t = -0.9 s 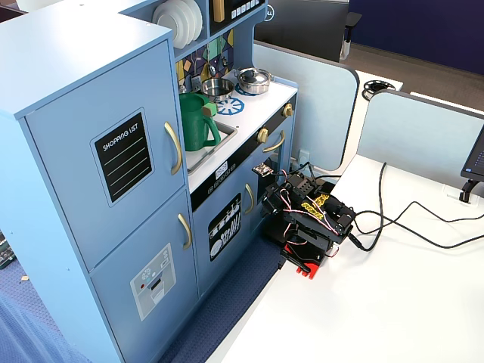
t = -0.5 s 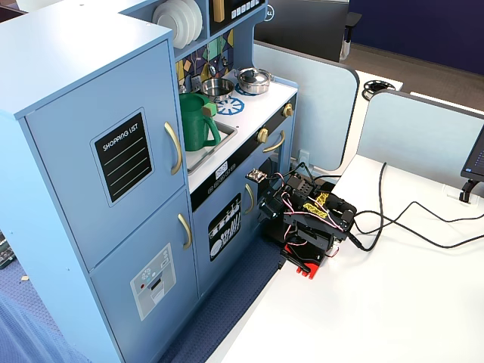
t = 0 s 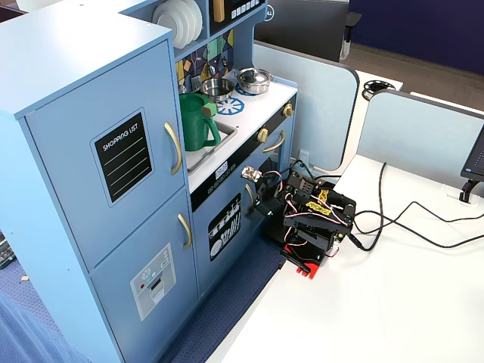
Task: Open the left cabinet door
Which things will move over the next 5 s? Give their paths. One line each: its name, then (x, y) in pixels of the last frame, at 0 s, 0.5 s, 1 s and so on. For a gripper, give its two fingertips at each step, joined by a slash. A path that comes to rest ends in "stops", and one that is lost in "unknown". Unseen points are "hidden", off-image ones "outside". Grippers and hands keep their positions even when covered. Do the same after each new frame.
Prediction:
blue cabinet door with shopping list panel: (116, 151) (116, 151) (116, 151) (116, 151) (123, 154) (132, 160) (132, 159) (134, 161) (144, 177) (146, 181) (146, 181)
black robot gripper: (247, 218)/(246, 213) (216, 184)/(216, 178) (194, 168)/(195, 158) (178, 163)/(179, 147) (176, 175)/(173, 157) (199, 188)/(194, 169) (204, 170)/(203, 155) (201, 170)/(201, 154) (210, 202)/(205, 183) (212, 193)/(211, 179) (240, 211)/(238, 205)

